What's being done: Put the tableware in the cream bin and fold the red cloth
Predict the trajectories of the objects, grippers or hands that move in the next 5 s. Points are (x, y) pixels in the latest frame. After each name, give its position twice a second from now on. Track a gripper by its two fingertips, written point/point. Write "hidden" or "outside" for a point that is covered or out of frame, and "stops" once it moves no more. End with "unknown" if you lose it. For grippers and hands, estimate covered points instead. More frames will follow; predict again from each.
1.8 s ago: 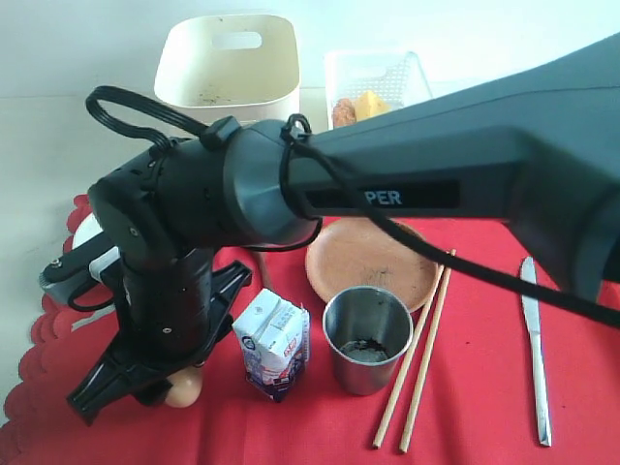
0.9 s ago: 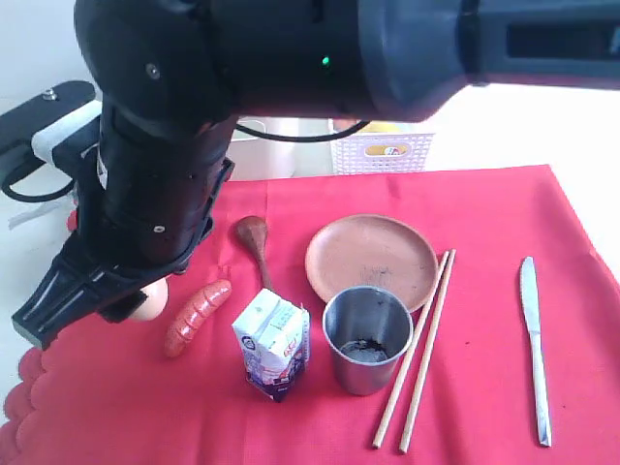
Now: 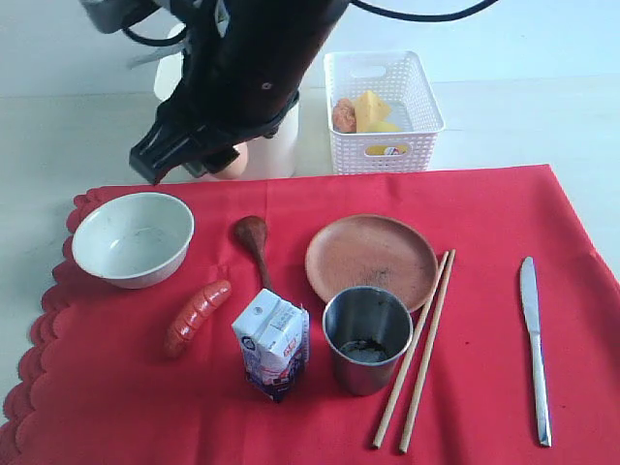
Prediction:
brown egg: (227, 158) (288, 89) (340, 64) (387, 52) (368, 75) (349, 123) (349, 127) stops
robot's right gripper: (188, 167)/(232, 131) (254, 89)/(297, 65) (317, 28)/(360, 10) (359, 48)/(398, 34) (343, 67)/(378, 56) (339, 108)/(371, 96) (335, 117)/(383, 100) (349, 83)/(404, 64) (376, 56)/(438, 35) (390, 35)/(460, 18) (408, 64)/(481, 46)

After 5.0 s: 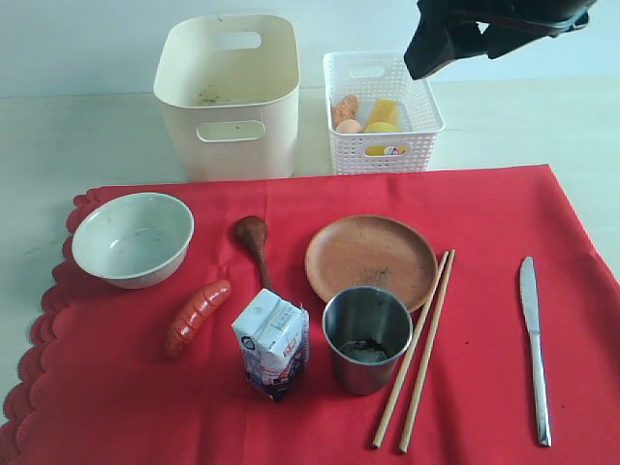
small milk carton: (272, 344) (272, 344) (272, 344) (272, 344) (272, 344) (274, 345) (274, 343) (268, 326) (235, 221) (264, 153) (303, 92)
robot's right gripper: (408, 64)/(481, 46) (342, 178)/(406, 140) (265, 277)/(322, 225) (226, 314)/(284, 259) (242, 354)/(297, 296) (250, 377)/(305, 318) (254, 367)/(293, 326) (247, 351)/(287, 310) (209, 243)/(254, 202) (231, 175)/(273, 132) (272, 108)/(315, 67)

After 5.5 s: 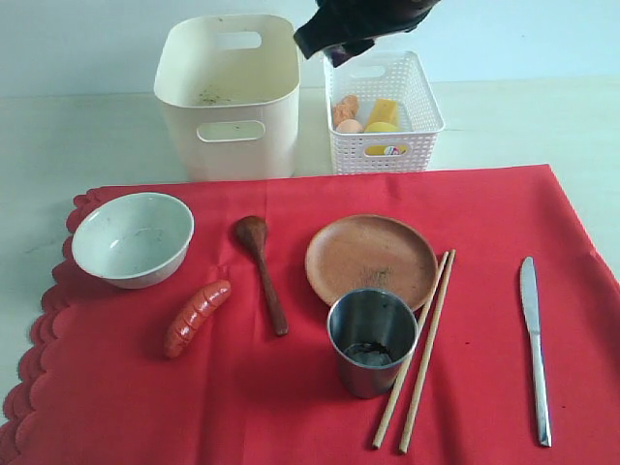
small milk carton: (349, 35) (387, 6) (378, 44) (370, 87) (368, 105) stops
yellow cheese wedge: (383, 114) (383, 114) (383, 114) (383, 114) (391, 111) stops
robot's right gripper: (328, 36)/(375, 6) outside (365, 46)/(404, 31) (352, 88)/(388, 80) (347, 108)/(386, 100) (352, 69)/(406, 59) (371, 43)/(431, 29) (374, 21)/(439, 10) (343, 20)/(408, 18) (281, 63)/(344, 55) (196, 131)/(249, 91)

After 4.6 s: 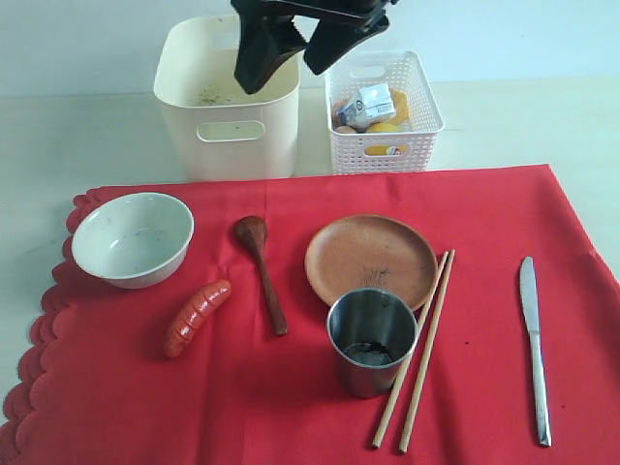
red sausage: (196, 317) (196, 317) (196, 317) (196, 317) (196, 317) (196, 315) (198, 310) (201, 304) (190, 213) (245, 94) (355, 45)
robot's right gripper: (250, 80)/(313, 66) (196, 135)/(244, 91) (217, 203)/(230, 148) (229, 284)/(218, 232) (226, 339)/(205, 287) (207, 346)/(188, 293) (203, 333)/(193, 304) (203, 322)/(195, 291) (183, 234)/(187, 198) (231, 112)/(249, 74) (325, 55)/(351, 28)

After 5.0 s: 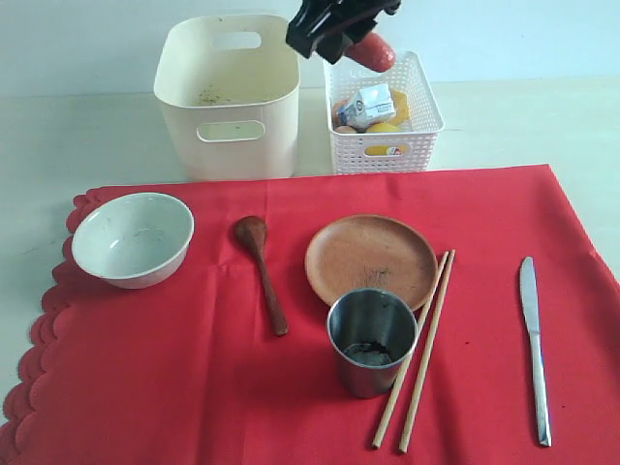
red sausage: (355, 45) (384, 36) (401, 48) (401, 74) (395, 101) (390, 122) stops
robot's right gripper: (325, 55)/(351, 28) (373, 24)/(403, 8) (372, 46)/(400, 37) (385, 84)/(411, 82) (390, 87)/(416, 87) (388, 80)/(426, 79) (400, 63)/(440, 61) (416, 60)/(459, 57) (453, 81)/(501, 76) (476, 60)/(527, 55) (435, 56)/(481, 49)

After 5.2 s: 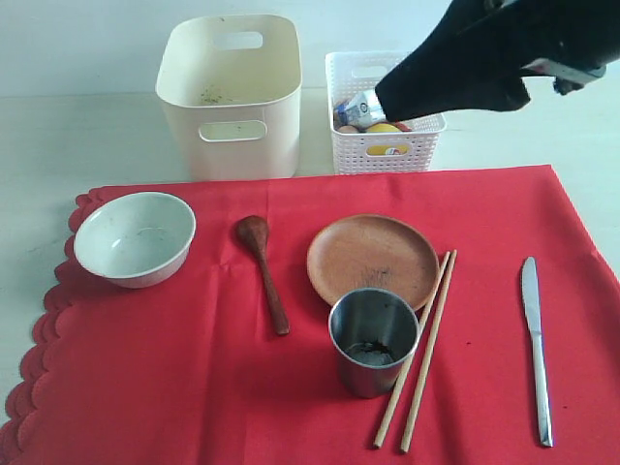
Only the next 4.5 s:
steel cup: (371, 342) (371, 342) (371, 342) (370, 341) (368, 339) (363, 308) (322, 197) (263, 71) (241, 23) (241, 38)
robot's right gripper: (380, 101)/(423, 80) (314, 207)/(350, 169) (344, 269)/(371, 229) (368, 316)/(394, 280) (382, 310)/(384, 308) (375, 285)/(377, 283) (345, 187)/(348, 185) (276, 42)/(279, 41) (260, 3)/(262, 2) (267, 24)/(270, 24)

